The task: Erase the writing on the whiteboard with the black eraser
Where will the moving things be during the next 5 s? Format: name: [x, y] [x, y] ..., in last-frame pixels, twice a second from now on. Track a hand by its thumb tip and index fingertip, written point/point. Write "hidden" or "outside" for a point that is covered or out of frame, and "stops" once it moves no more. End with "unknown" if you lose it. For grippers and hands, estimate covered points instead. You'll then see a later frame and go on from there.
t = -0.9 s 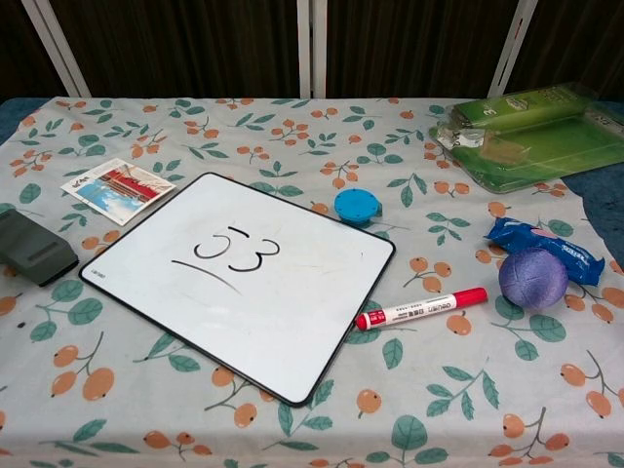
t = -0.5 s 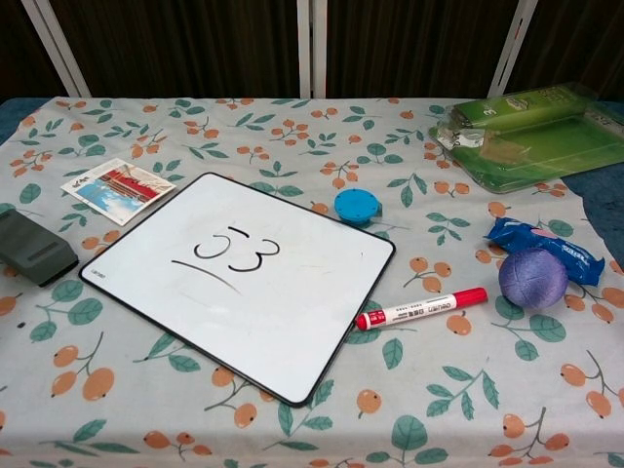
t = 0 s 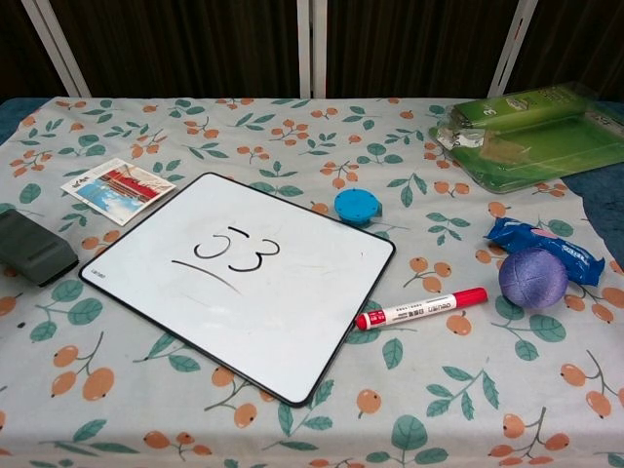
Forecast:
black eraser: [30, 247] [30, 247] [30, 247] [30, 247] [31, 247] [37, 240] [55, 228] [132, 227] [211, 269] [199, 261] [206, 243]
five-fingered robot hand: outside [0, 234]/[51, 170] [0, 260]/[65, 208] [1, 264]/[51, 227] [8, 266]/[50, 232] [17, 259]/[53, 224] [38, 248]/[69, 210] [118, 247]/[149, 207] [196, 288]/[229, 251] [185, 281]/[216, 243] [194, 263]/[221, 226]

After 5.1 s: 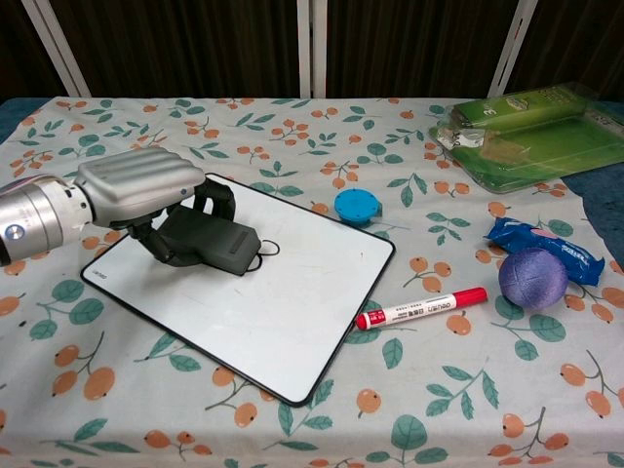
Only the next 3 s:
black eraser: [208, 239] [230, 221] [239, 213] [265, 251] [229, 282] [179, 260] [93, 206]
five-fingered robot hand: [197, 258]/[223, 222] [220, 240]/[244, 206] [230, 230]/[253, 197] [253, 269]/[282, 234] [214, 301]/[249, 264] [164, 279]/[199, 244] [80, 225]/[108, 189]

